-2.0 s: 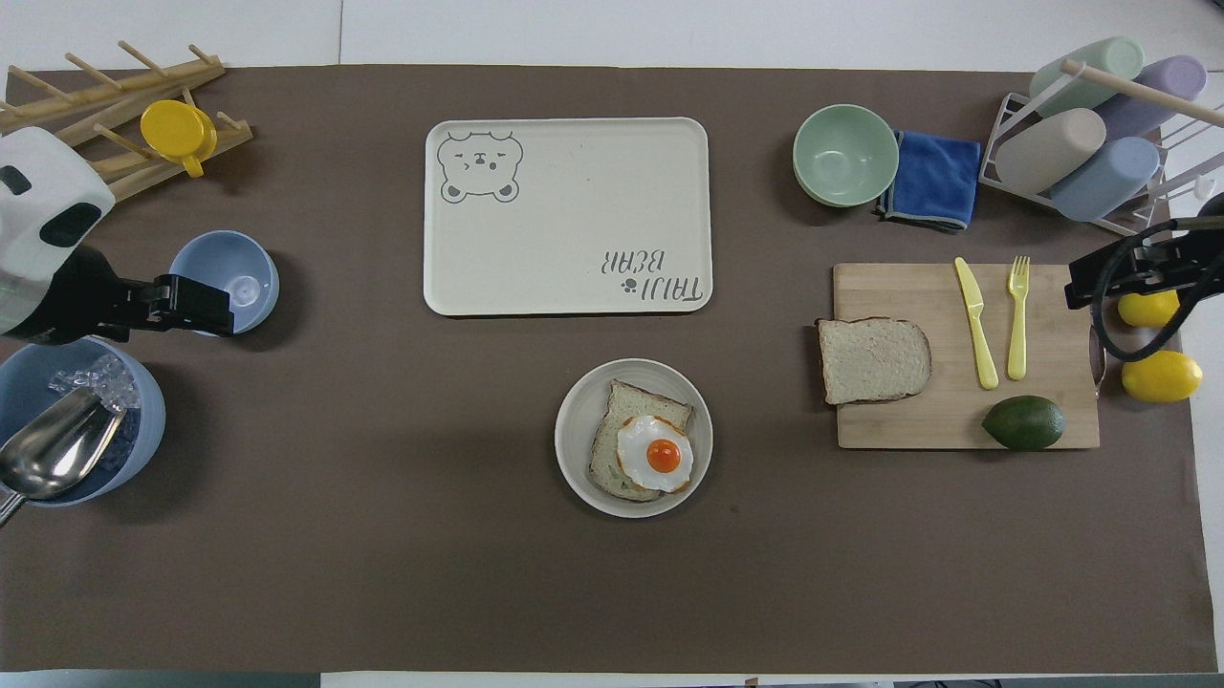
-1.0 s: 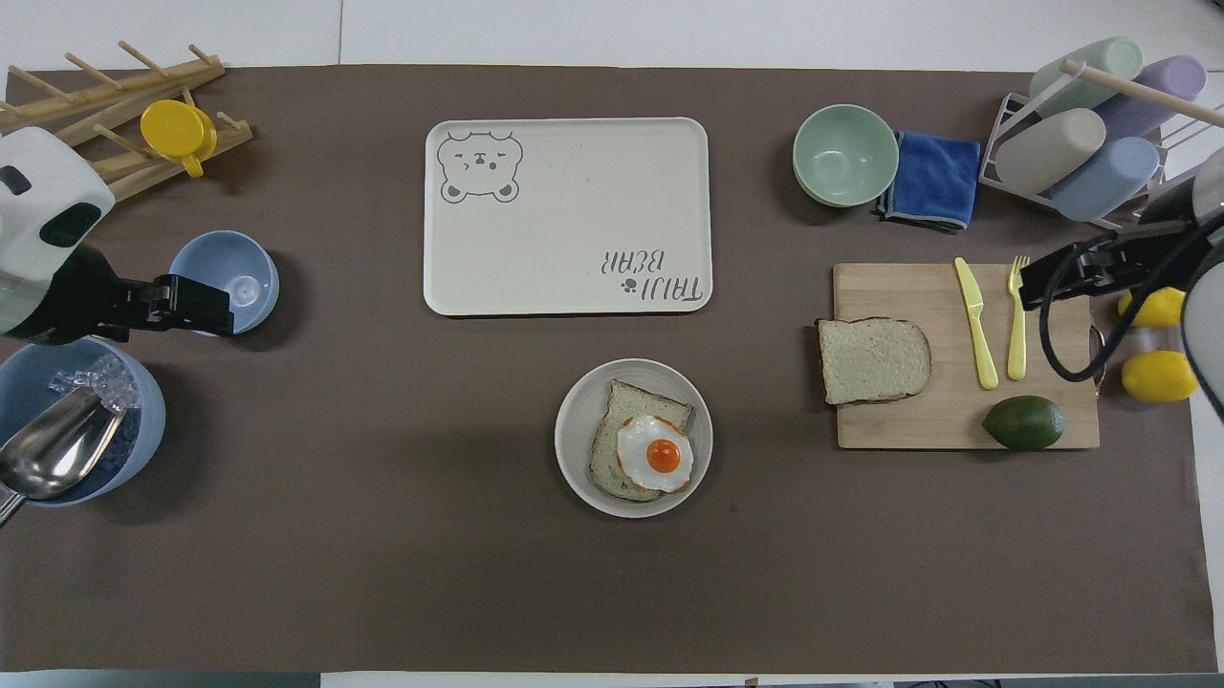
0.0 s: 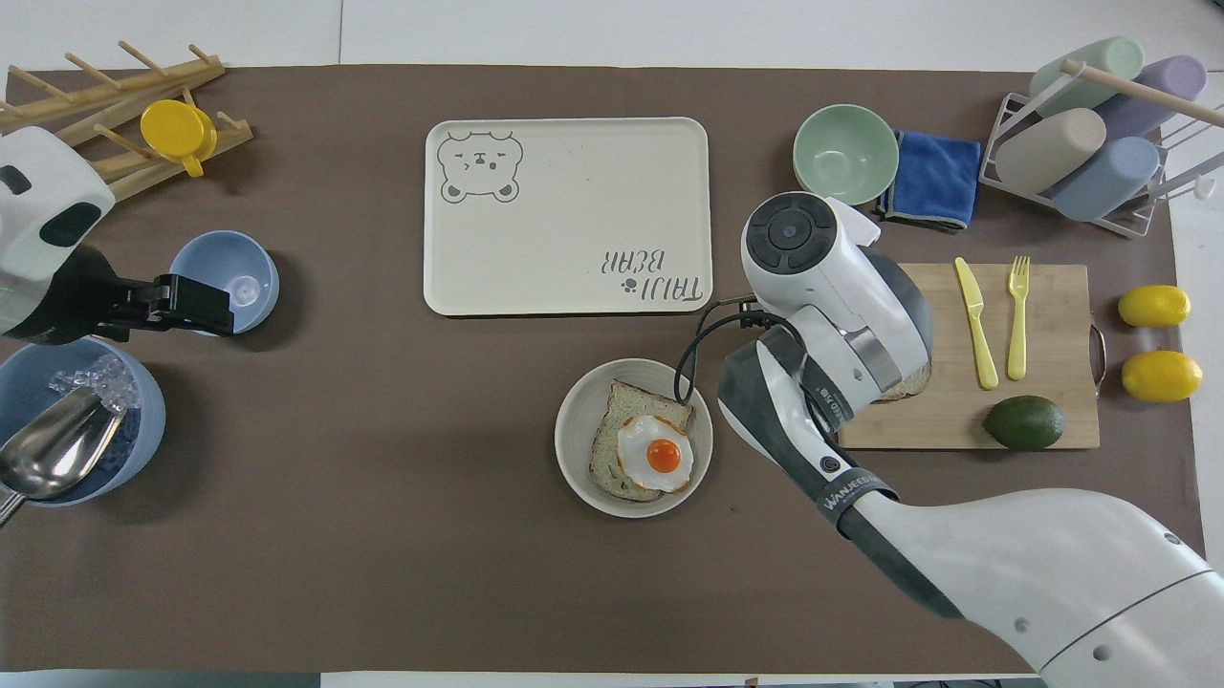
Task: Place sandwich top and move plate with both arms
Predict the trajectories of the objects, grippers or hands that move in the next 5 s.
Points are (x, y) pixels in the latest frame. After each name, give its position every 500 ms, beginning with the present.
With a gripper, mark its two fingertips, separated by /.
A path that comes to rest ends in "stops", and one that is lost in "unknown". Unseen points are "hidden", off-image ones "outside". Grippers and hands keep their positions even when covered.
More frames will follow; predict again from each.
plain bread slice: (874, 359) (874, 359) (874, 359) (873, 359) (836, 367) (695, 407) (667, 425) (650, 436) (639, 441) stops
robot's right gripper: (841, 309)/(771, 318) (849, 338)/(779, 350) (863, 350)/(801, 364) (865, 361)/(818, 372) (842, 363)/(830, 366) (692, 411)/(684, 414) (652, 435)/(644, 437) (625, 448)/(617, 449) (639, 430)/(581, 434) (821, 330)/(734, 319) (986, 301)/(889, 297)

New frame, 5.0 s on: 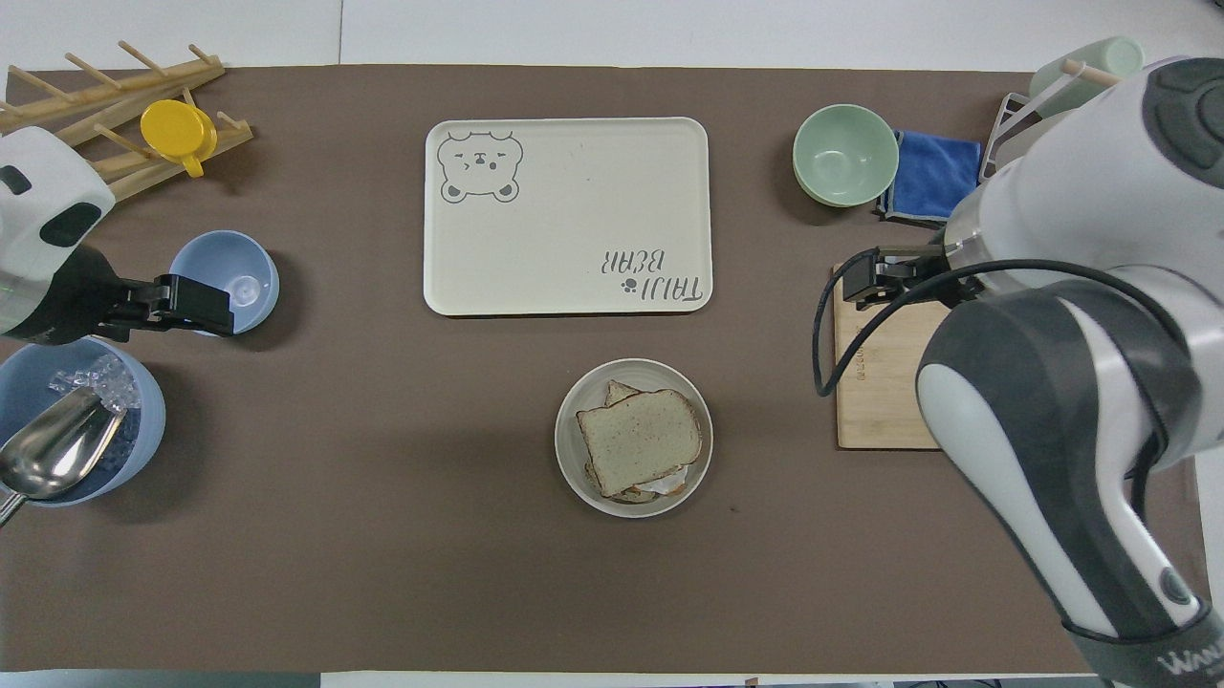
plain bread slice: (639, 441) (639, 441) (639, 441) (639, 441) (639, 441) (639, 441) (639, 441) (639, 441) (639, 440) (639, 432) (620, 390)
round white plate: (633, 438) (633, 438) (633, 438) (633, 438) (633, 438) (633, 438) (633, 438) (633, 438) (633, 436) (632, 429) (613, 392)
bread slice with fried egg: (641, 441) (641, 441) (641, 441) (641, 441) (641, 441) (641, 441) (641, 441) (641, 441) (641, 441) (639, 435) (621, 395)
robot's left gripper: (222, 322)/(123, 329) (225, 324)/(125, 330) (293, 347)/(195, 342) (419, 399)/(333, 393) (532, 412)/(458, 409) (550, 406)/(484, 407) (570, 418)/(514, 423) (570, 426)/(526, 431) (567, 431)/(544, 434) (560, 432)/(557, 433) (551, 414)/(549, 414)
robot's right gripper: (965, 303)/(869, 299) (1121, 293)/(1015, 295) (1113, 308)/(1009, 309) (1133, 326)/(1028, 325) (1143, 337)/(1037, 335) (1155, 338)/(1050, 335) (1161, 336)/(1055, 331) stops

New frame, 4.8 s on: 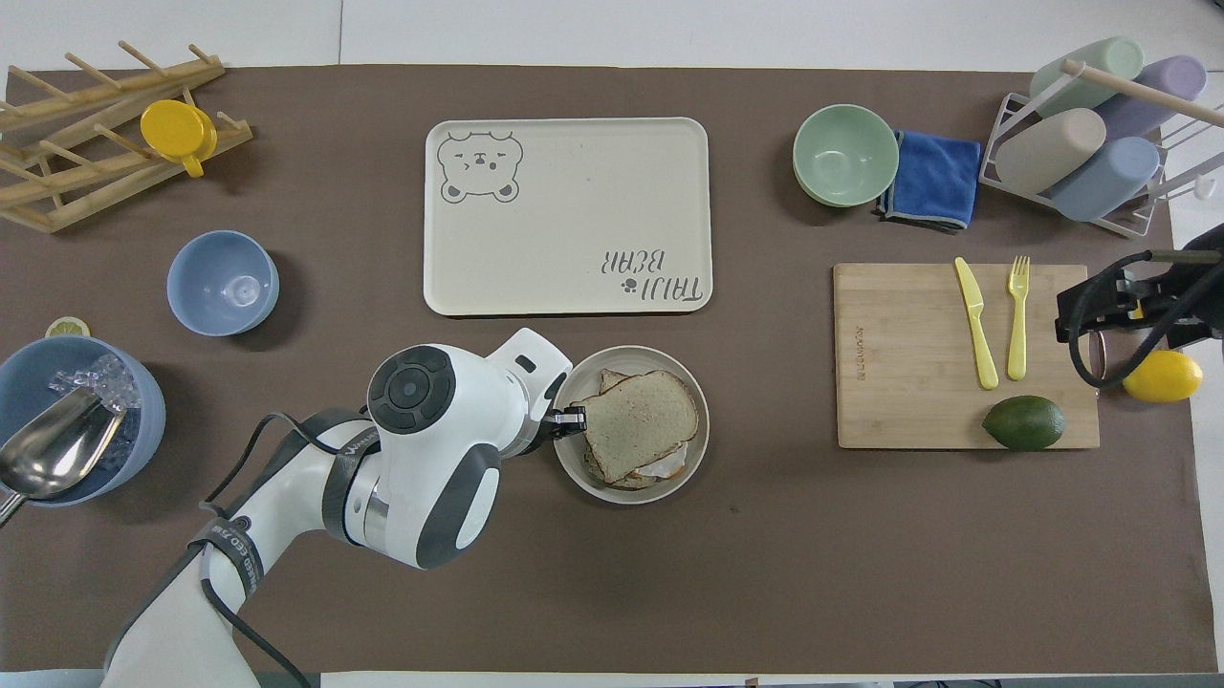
plain bread slice: (637, 424) (591, 329) (554, 239) (549, 182) (563, 188) (566, 199) stops
round white plate: (629, 424) (585, 334) (550, 249) (547, 192) (561, 197) (564, 208) stops
bread slice with fried egg: (637, 428) (593, 338) (558, 253) (554, 195) (569, 199) (569, 210) stops
robot's left gripper: (557, 427)/(554, 427) (524, 364)/(521, 365) (461, 265)/(459, 266) (469, 209)/(467, 210) (489, 215)/(487, 216) (496, 218)/(481, 223) (493, 185)/(432, 206) (387, 171)/(313, 187) (295, 218)/(202, 233) (197, 327)/(89, 334) (236, 333)/(135, 338)

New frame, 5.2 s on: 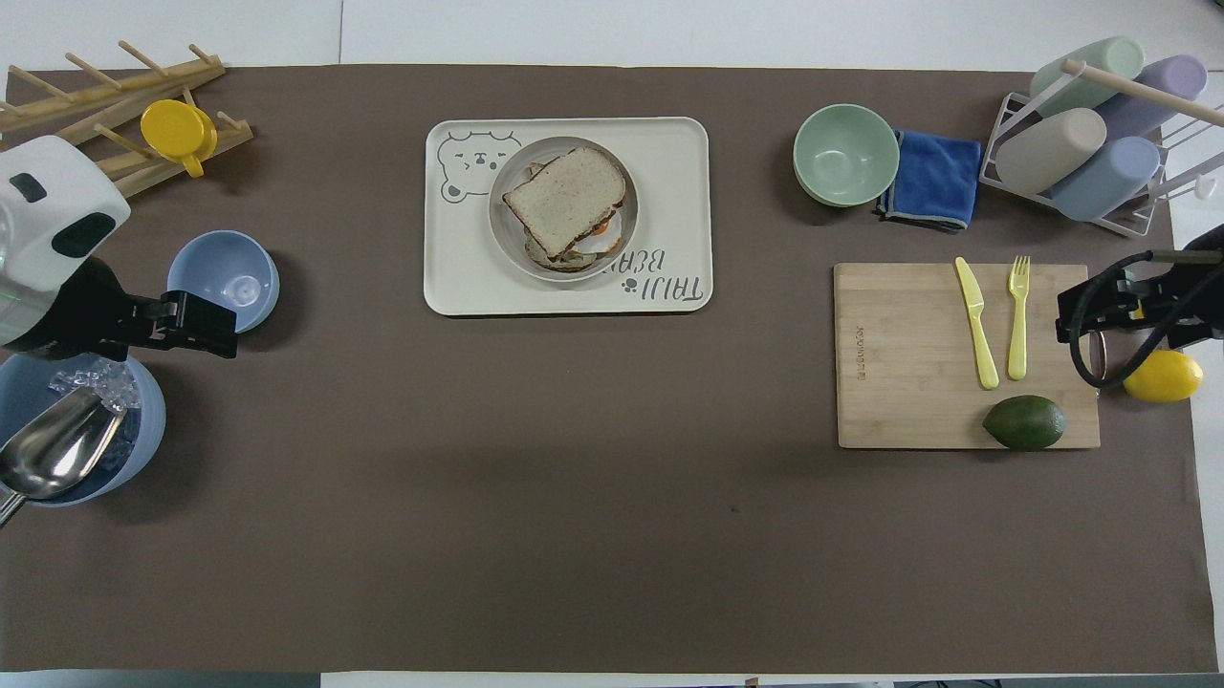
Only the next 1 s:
robot's left gripper: (227, 343)/(123, 347) (213, 338)/(107, 344) (197, 334)/(91, 341)

